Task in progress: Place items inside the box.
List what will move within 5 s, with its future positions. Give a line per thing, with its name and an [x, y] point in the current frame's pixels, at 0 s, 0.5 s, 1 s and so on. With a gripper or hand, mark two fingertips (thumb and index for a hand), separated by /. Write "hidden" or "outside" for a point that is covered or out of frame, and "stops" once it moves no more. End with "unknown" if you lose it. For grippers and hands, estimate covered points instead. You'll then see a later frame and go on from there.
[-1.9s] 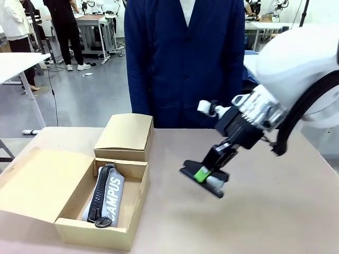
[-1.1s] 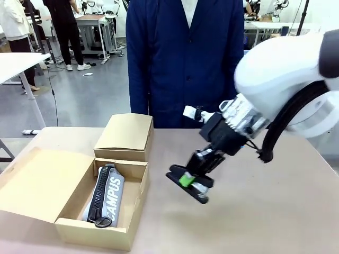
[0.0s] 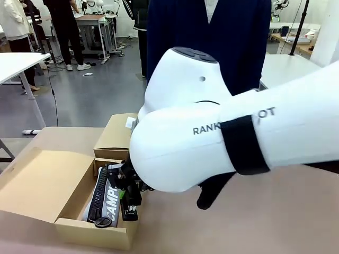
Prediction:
black stapler: [129, 199] [128, 193] [127, 199] [127, 210] stops
hand on the right: outside outside outside outside outside outside [230, 136]/[234, 144] [233, 138]/[237, 146] [237, 139]/[240, 147] [235, 138]/[238, 146] [232, 137]/[236, 144]
robot's right gripper: [132, 194]/[120, 193] [131, 190]/[121, 189] [139, 188]/[110, 186] [136, 185]/[107, 181] [131, 173]/[99, 164] [229, 168]/[221, 149] [320, 166]/outside outside stops

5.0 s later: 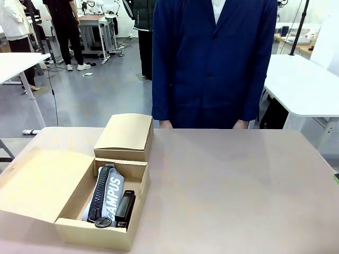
robot's left gripper: outside outside outside outside outside/[1, 138] outside/[3, 136] outside/[3, 136] outside/[4, 136] outside/[4, 149] outside [3, 185]/[15, 163]

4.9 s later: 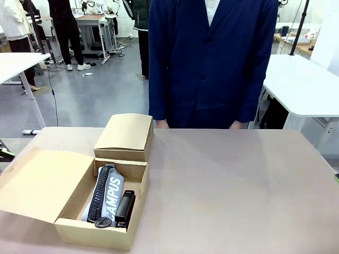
cardboard box with hinged lid: [78, 197] [78, 196] [76, 190] [86, 194] [95, 197] [104, 201] stops
robot's left gripper: outside/[10, 159] [20, 201]/[36, 178] [28, 184]/[42, 163] [31, 168]/[50, 147] [63, 173]/[84, 152] [94, 190]/[110, 169] [103, 195]/[116, 174] [105, 197]/[118, 174] [81, 162]/[95, 143] [4, 149]/[16, 146] [1, 161]/[11, 175]

